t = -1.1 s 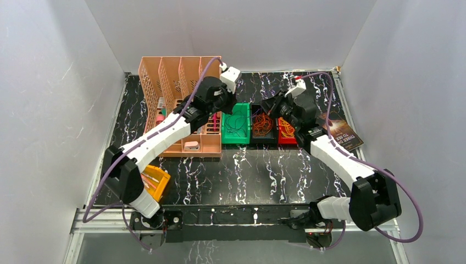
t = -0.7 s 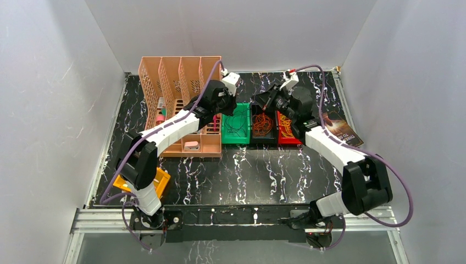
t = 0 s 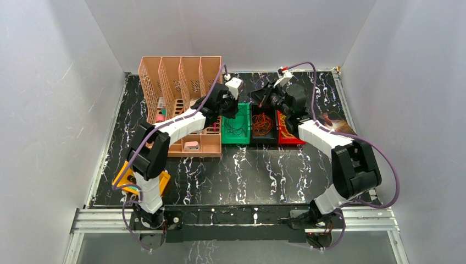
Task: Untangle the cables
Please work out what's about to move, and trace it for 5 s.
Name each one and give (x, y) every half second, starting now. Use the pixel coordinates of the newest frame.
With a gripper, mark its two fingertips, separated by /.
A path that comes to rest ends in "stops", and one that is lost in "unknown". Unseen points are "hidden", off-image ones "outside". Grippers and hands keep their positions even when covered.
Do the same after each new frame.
robot's left gripper: (237, 110)/(238, 111) (231, 108)/(238, 111) (213, 101)/(223, 105) (201, 103)/(212, 107) (195, 99)/(206, 102) stops
robot's right gripper: (249, 93)/(249, 93) (249, 93)/(249, 93) (247, 97)/(247, 97) (235, 102)/(235, 102) (231, 110)/(231, 110) (234, 119)/(234, 119) (235, 123)/(237, 122) (232, 117)/(239, 113) (231, 114)/(240, 109) (230, 114)/(234, 112) (232, 116)/(232, 116)

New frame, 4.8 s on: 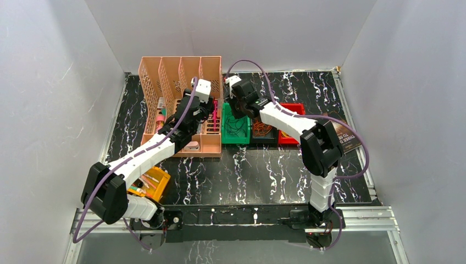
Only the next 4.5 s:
robot's left gripper: (193, 99)/(205, 103) (193, 100)/(205, 103) (193, 100)/(205, 103) (193, 100)/(205, 103) (193, 100)/(205, 103) (193, 100)/(205, 103) (193, 100)/(205, 103) (193, 99)/(205, 103) (191, 98)/(204, 101) (175, 125)/(198, 124)
robot's right gripper: (233, 113)/(234, 112) (231, 118)/(231, 118) (231, 127)/(231, 127) (234, 123)/(234, 123) (233, 121)/(233, 121) (232, 121)/(232, 121) (229, 113)/(235, 110) (237, 109)/(246, 106) (255, 115)/(267, 111) (277, 128)/(298, 125)

